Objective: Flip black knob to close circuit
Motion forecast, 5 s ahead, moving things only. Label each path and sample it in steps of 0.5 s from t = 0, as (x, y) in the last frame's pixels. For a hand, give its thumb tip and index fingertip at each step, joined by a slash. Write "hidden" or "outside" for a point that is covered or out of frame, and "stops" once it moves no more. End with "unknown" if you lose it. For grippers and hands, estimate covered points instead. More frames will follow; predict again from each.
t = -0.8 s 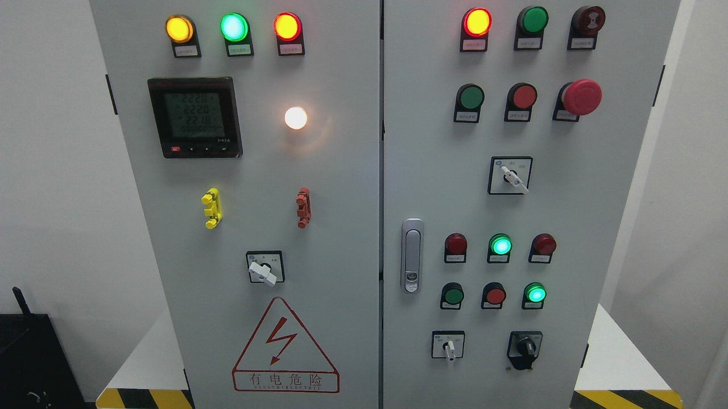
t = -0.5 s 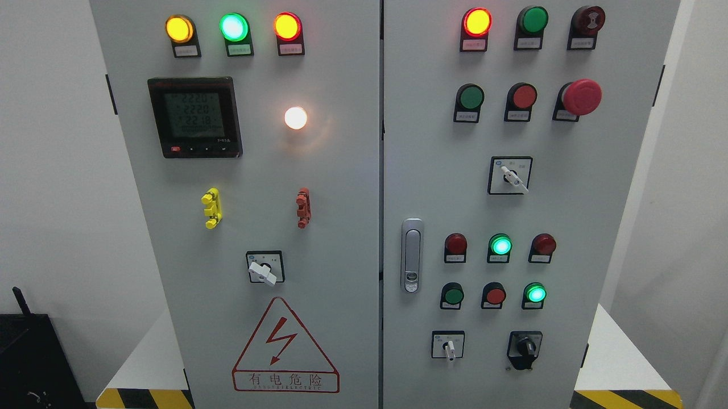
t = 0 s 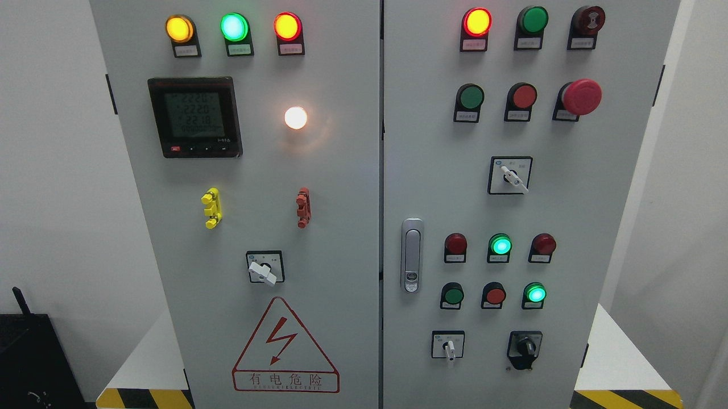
right robot hand: outside outside outside outside outside outside outside (521, 379)/(570, 368) (516, 374)/(564, 363) (510, 369)/(558, 358) (506, 362)/(552, 353)

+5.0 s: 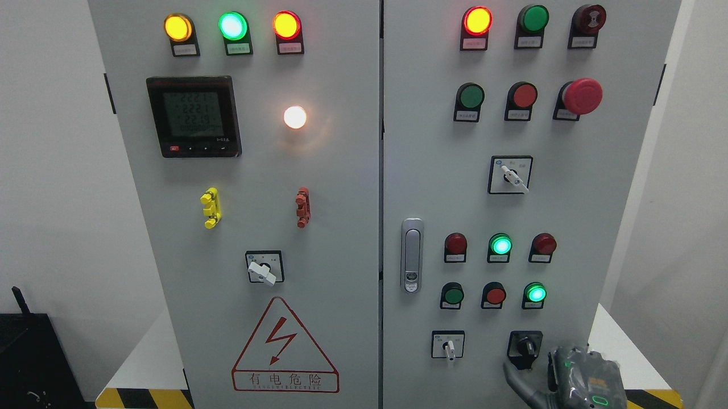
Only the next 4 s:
right robot hand: (506, 362)/(552, 353) (507, 364)/(553, 354) (511, 365)/(555, 354) (515, 364)/(560, 354) (523, 364)/(569, 356) (531, 365)/(577, 357) (523, 364)/(569, 356) (514, 375)/(559, 369) (502, 391)/(539, 389)

